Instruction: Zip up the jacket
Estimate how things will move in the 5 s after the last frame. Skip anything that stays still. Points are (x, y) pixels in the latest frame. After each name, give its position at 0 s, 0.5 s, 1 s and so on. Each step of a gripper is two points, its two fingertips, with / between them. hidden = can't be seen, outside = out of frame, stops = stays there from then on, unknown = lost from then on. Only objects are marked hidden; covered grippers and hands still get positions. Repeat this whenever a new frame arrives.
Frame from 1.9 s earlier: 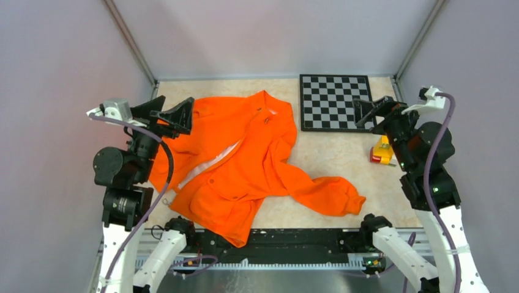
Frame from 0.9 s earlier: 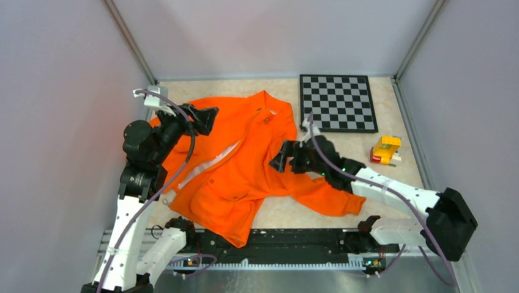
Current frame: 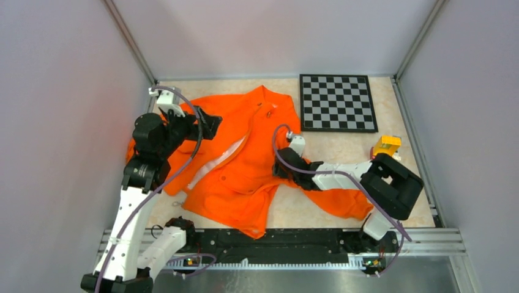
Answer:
orange jacket: (242, 159) (250, 154) (251, 154) stops
robot's left gripper: (198, 116)/(219, 117) (195, 137)/(217, 135) (206, 162)/(225, 154) (239, 167)/(255, 159) (215, 146)/(235, 139) (191, 133)/(215, 132) (196, 141)/(220, 144) (196, 140)/(220, 144) stops
robot's right gripper: (275, 167)/(284, 168) (293, 154)/(305, 153) (253, 178)/(261, 175) (277, 170)/(284, 170) (275, 165)/(287, 163) (236, 170)/(242, 171) (234, 172)/(240, 174) (236, 171)/(239, 173) (237, 171)/(238, 171) (233, 166)/(233, 166) (232, 160)/(236, 161)

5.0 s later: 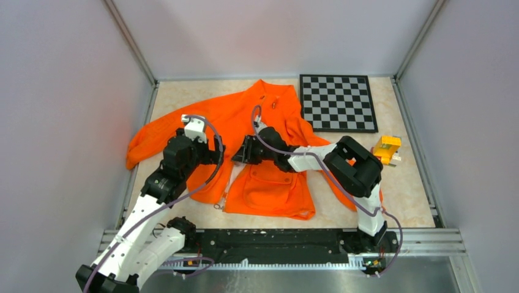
robot's left gripper: (200, 141)/(224, 146) (201, 141)/(224, 146) (201, 141)/(224, 146) (201, 141)/(225, 146) (217, 161)/(236, 160) (228, 178)/(241, 177) (222, 180)/(235, 178) (219, 180)/(230, 177) (234, 177)/(247, 178) (235, 179)/(247, 182) (252, 174)/(252, 174)
robot's right gripper: (232, 160)/(237, 160) (231, 158)/(235, 160) (235, 163)/(240, 165) (232, 161)/(232, 161) (236, 144)/(237, 144) (250, 156)/(256, 156) (252, 176)/(258, 174) (243, 196)/(248, 193) (266, 184)/(271, 183) stops

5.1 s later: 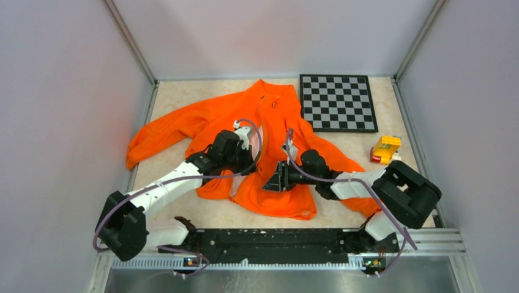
robot's left gripper: (257, 169)/(257, 169) (264, 163)/(264, 163) (265, 162)/(265, 162) (253, 171)/(264, 170) (263, 184)/(267, 184) (264, 187)/(265, 187) (267, 184)/(267, 184) (267, 181)/(267, 181) (267, 180)/(267, 180) stops
robot's right gripper: (262, 188)/(266, 186) (254, 192)/(263, 188) (254, 185)/(259, 183) (264, 186)/(264, 186) (262, 190)/(262, 190) (266, 188)/(266, 188) (267, 183)/(275, 178) (266, 186)/(276, 179) (257, 185)/(266, 179) (261, 186)/(267, 182) (264, 183)/(264, 183)

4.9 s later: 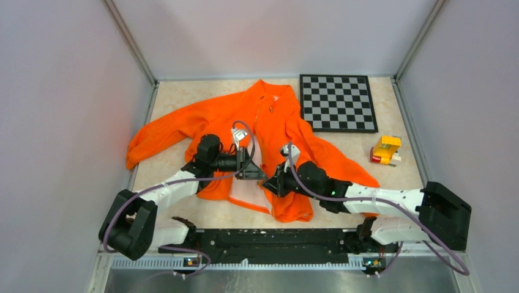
robot's left gripper: (268, 176)/(268, 176) (252, 168)/(263, 168) (219, 171)/(235, 171) (220, 185)/(230, 186) (219, 188)/(228, 190) (224, 184)/(224, 184) (237, 168)/(237, 168) (243, 170)/(243, 170) stops
robot's right gripper: (263, 183)/(263, 183) (267, 188)/(267, 188) (269, 190)/(269, 190) (272, 190)/(272, 190) (272, 190)/(272, 190) (272, 190)/(272, 190) (267, 193)/(267, 193) (256, 190)/(256, 190) (255, 184)/(255, 184) stops

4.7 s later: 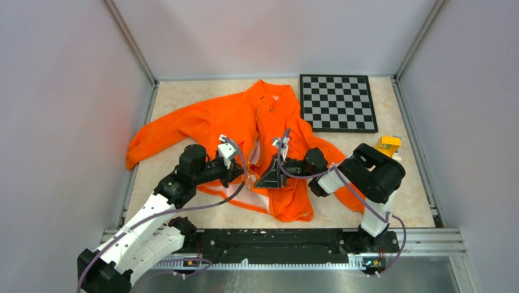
robot's left gripper: (246, 170)/(246, 170) (246, 170)/(246, 170) (246, 170)/(246, 170) (246, 170)/(246, 170) (247, 171)/(247, 171) (248, 172)/(248, 172) (249, 174)/(249, 174) (250, 175)/(250, 175) (244, 169)/(253, 174) (241, 180)/(250, 179) (247, 179)/(247, 179)

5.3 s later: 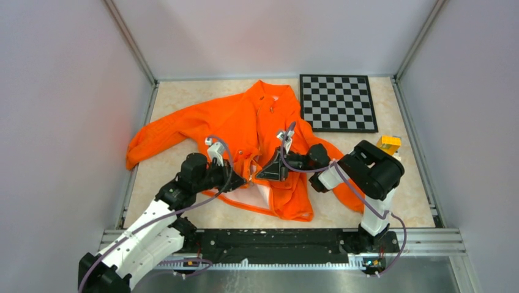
robot's left gripper: (246, 181)/(246, 181) (244, 179)/(244, 179) (238, 176)/(244, 176) (246, 179)/(246, 179) (245, 183)/(245, 183) (247, 189)/(247, 189) stops
robot's right gripper: (255, 175)/(255, 175) (252, 169)/(252, 169) (253, 173)/(253, 173) (253, 173)/(253, 173) (257, 170)/(261, 165) (264, 192)/(269, 174) (254, 204)/(254, 189) (247, 193)/(249, 182) (249, 192)/(251, 185) (249, 196)/(252, 184) (256, 188)/(263, 176)

